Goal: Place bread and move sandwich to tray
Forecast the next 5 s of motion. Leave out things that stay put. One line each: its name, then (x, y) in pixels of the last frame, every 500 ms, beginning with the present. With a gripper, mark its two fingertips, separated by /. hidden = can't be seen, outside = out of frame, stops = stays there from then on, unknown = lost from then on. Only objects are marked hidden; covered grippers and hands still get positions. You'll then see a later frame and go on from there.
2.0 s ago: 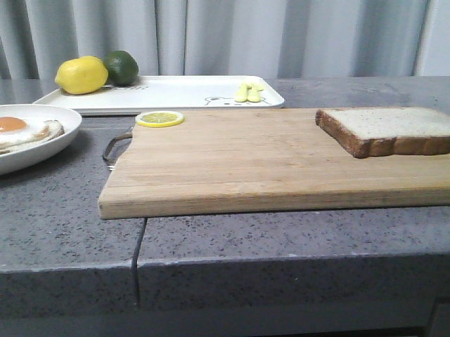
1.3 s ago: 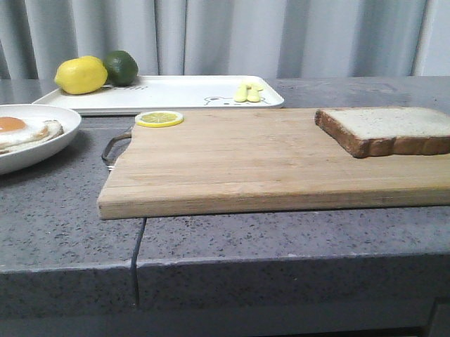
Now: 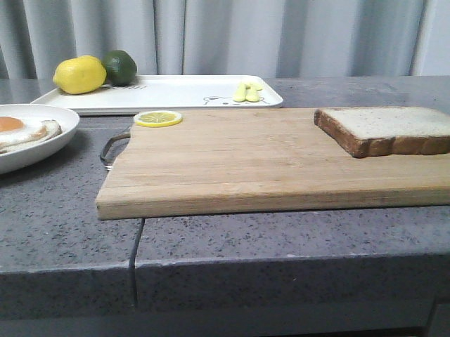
plain white bread slice: (391, 131) (391, 131) (391, 131) (391, 131) (391, 131) (391, 131) (391, 130) (364, 113) (234, 44) (88, 24) (26, 42)
robot's right gripper: outside outside outside outside outside (442, 98)/outside (439, 113)/outside (447, 79)/outside outside/(337, 2) outside/(156, 3) (60, 25)/(70, 36)

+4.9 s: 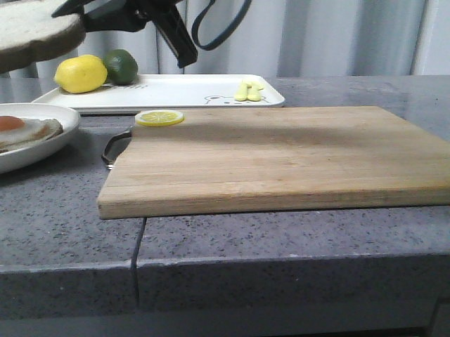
plain white bread slice: (28, 34) (18, 77) (18, 94) (18, 110) (18, 114) (18, 114) (19, 114) (21, 114) (48, 63) (116, 25) (167, 53)
round white plate: (25, 138) (25, 138) (25, 138) (25, 138) (25, 138) (25, 138) (26, 139) (29, 139) (48, 88) (110, 42) (161, 67)
robot's left gripper: outside outside outside outside outside outside outside outside outside (70, 21)/(71, 20) (132, 52)/(132, 51)
robot's right gripper: (68, 13)/(78, 24) (42, 61)/(52, 72) (32, 61)/(67, 88) (67, 23)/(67, 23) outside outside outside outside outside outside outside

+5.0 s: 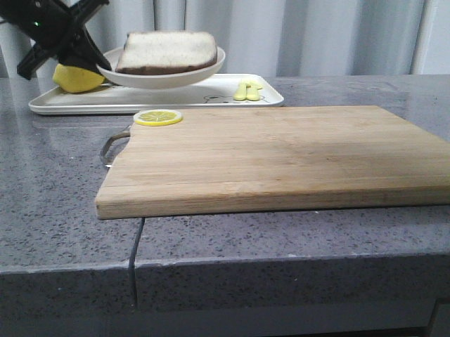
plain white bread slice: (167, 53) (165, 69) (166, 76) stops
round white plate: (161, 67) (158, 83) (159, 88) stops
robot's left gripper: (132, 52)/(132, 51) (131, 67)/(134, 65) (114, 35)/(119, 30) outside outside outside outside outside outside outside outside

